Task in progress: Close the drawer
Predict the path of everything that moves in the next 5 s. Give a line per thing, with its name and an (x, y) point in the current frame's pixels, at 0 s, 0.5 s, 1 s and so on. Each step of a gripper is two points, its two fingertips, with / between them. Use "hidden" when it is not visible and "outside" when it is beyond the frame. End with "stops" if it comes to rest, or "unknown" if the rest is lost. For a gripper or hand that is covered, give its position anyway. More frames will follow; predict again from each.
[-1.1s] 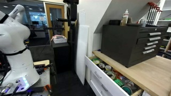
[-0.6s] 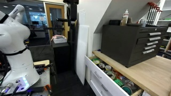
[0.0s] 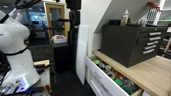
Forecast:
black robot gripper: (71, 30)/(76, 32) (76, 41)/(81, 45) (79, 48)/(86, 52) (82, 49)/(89, 53) (83, 50)/(90, 54) (86, 56)/(93, 60) (89, 61)/(95, 65) (91, 64)/(97, 68) (91, 66)/(97, 71) (91, 69)/(97, 74) (93, 70)/(99, 75)

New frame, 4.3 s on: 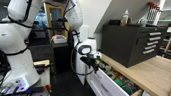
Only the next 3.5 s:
white drawer with tape rolls: (112, 77) (112, 77) (112, 77) (113, 77) (116, 77) (119, 77) (121, 77) (121, 77)
black robot gripper: (90, 69)/(95, 73) (92, 70)/(98, 74) (95, 71)/(101, 76) (98, 71)/(103, 76) (100, 70)/(106, 74) (103, 68)/(108, 72) (102, 66)/(107, 69) (100, 63)/(105, 67)

